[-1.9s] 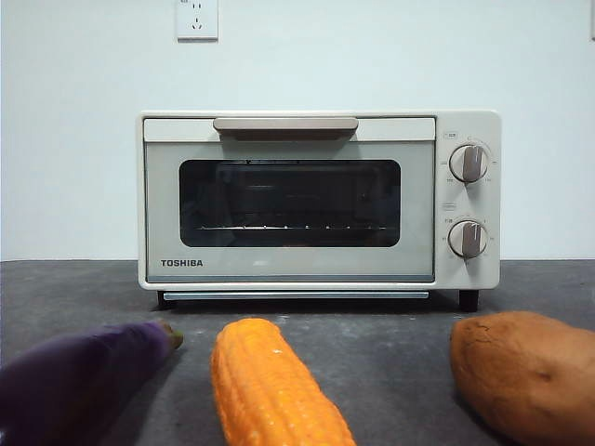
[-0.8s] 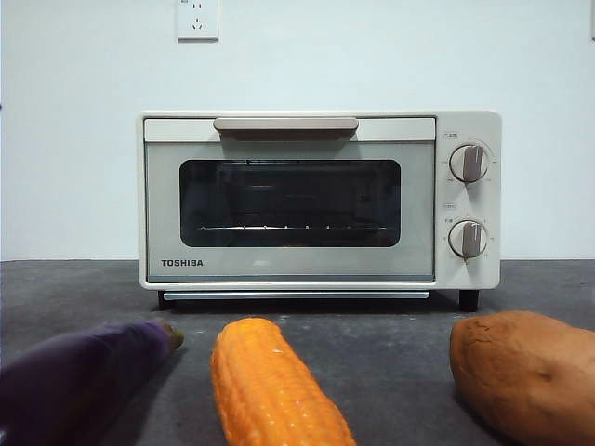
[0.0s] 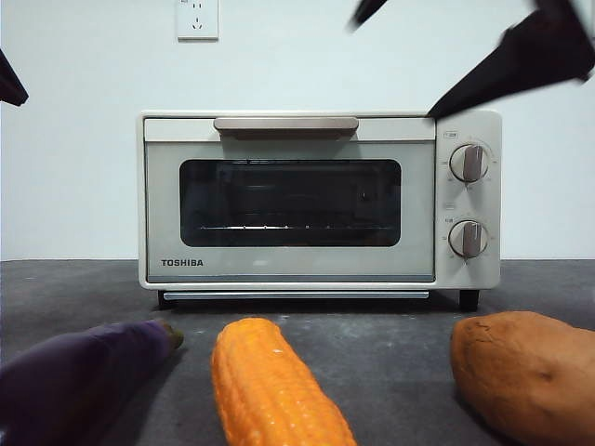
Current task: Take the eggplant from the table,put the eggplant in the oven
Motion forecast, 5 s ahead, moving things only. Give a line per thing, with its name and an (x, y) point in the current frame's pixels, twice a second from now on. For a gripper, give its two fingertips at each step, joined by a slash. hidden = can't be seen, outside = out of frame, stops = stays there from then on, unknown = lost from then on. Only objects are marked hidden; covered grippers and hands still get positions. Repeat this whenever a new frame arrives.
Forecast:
purple eggplant: (76, 386) (76, 386) (76, 386) (112, 315) (314, 71) hidden hidden hidden hidden hidden (460, 3)
oven door with glass window: (290, 200) (290, 200) (290, 200) (290, 200) (290, 200) (290, 200) (290, 200) (289, 201) (288, 237) (287, 289) (286, 301)
left gripper: (27, 97)/(20, 105) (18, 101)/(10, 110) (13, 102)/(5, 111) (7, 89)/(2, 96) (62, 50)/(57, 56) (204, 55)/(198, 61) (265, 105)/(257, 108) (266, 128)/(259, 131) (237, 147)/(226, 149) (226, 131)/(215, 134) (143, 125)/(133, 129)
right gripper: (351, 27)/(429, 117) (73, 191)/(214, 238) (21, 345)/(146, 361) (25, 316)/(126, 308) outside outside outside outside outside outside outside

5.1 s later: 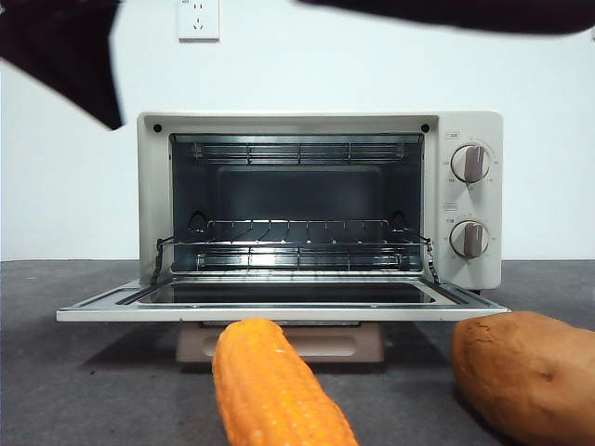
purple eggplant: (460, 3) (325, 132) (308, 198) (302, 212) (302, 212) (302, 212) (303, 210) (304, 206) stops
oven door with glass window: (286, 301) (286, 301) (286, 301) (286, 301) (286, 301) (287, 301) (289, 297) (293, 265) (293, 212) (292, 200) (294, 200)
left gripper: (122, 125)/(113, 129) (16, 210)/(8, 217) (21, 212)/(12, 220) (29, 239)/(19, 248) (75, 320)/(66, 330) (92, 338)/(84, 349) (101, 326)/(93, 337) (115, 288)/(108, 297) (142, 204)/(136, 212) (135, 132)/(130, 139) (85, 106)/(77, 113)
right gripper: outside (275, 157)/(281, 152) (272, 219)/(278, 212) (273, 220)/(280, 212) (274, 151)/(281, 144) outside outside outside outside outside (552, 148)/(561, 155)

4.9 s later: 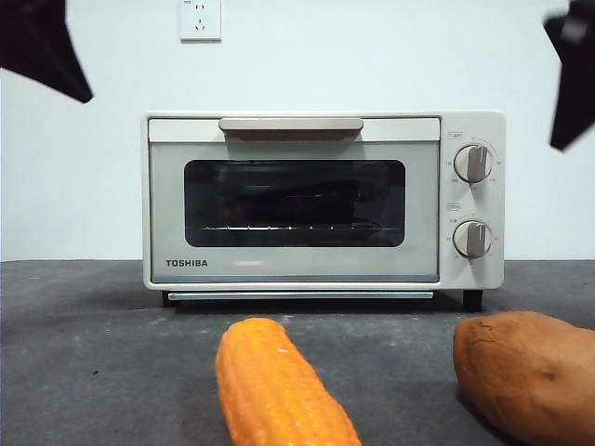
left gripper: (93, 96)/(86, 102) (27, 175)/(20, 185) (21, 172)/(15, 182) outside outside outside outside outside outside outside outside
right gripper: (551, 143)/(561, 151) (558, 179)/(563, 189) (557, 177)/(562, 187) (556, 177)/(562, 187) (556, 173)/(562, 182) (563, 156)/(569, 165) outside outside outside outside outside

